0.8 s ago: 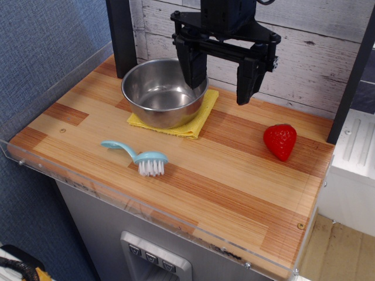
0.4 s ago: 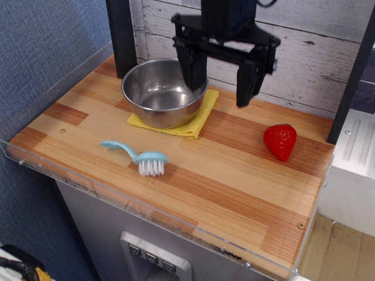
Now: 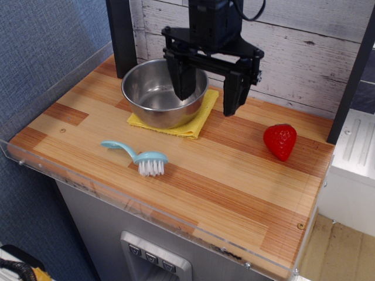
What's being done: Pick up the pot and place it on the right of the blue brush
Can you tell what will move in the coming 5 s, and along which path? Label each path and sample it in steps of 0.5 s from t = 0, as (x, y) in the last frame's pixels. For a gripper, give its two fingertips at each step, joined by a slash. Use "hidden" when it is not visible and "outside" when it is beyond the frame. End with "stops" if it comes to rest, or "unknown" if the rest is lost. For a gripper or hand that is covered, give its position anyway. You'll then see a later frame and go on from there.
steel pot: (165, 94) (165, 94) (165, 94) (165, 94) (163, 94) (138, 75) (200, 95) (278, 133) (274, 152) (265, 178) (261, 196)
red toy strawberry: (280, 141) (280, 141) (280, 141) (280, 141) (280, 141) (280, 141) (280, 141) hidden hidden hidden (306, 144)
black robot gripper: (184, 98)/(229, 115) (170, 92)/(212, 107) (156, 86)/(195, 98) (163, 106)/(199, 117) (179, 118)/(198, 125) (170, 88)/(181, 94) (237, 110)/(247, 115) (318, 160)/(329, 166) (315, 185)/(328, 193) (303, 214)/(316, 222) (297, 232)/(311, 241)

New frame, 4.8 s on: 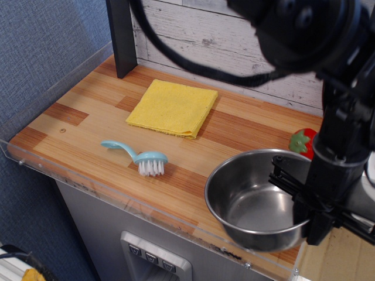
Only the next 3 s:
steel pot: (264, 200) (257, 192) (251, 184) (261, 181) (260, 183) (239, 189) (237, 189)
black robot gripper: (299, 235)/(313, 244) (294, 227)/(307, 236) (288, 220)/(302, 228) (299, 218)/(313, 226) (295, 222)/(309, 231) (274, 227)/(289, 236) (260, 231)/(284, 244)

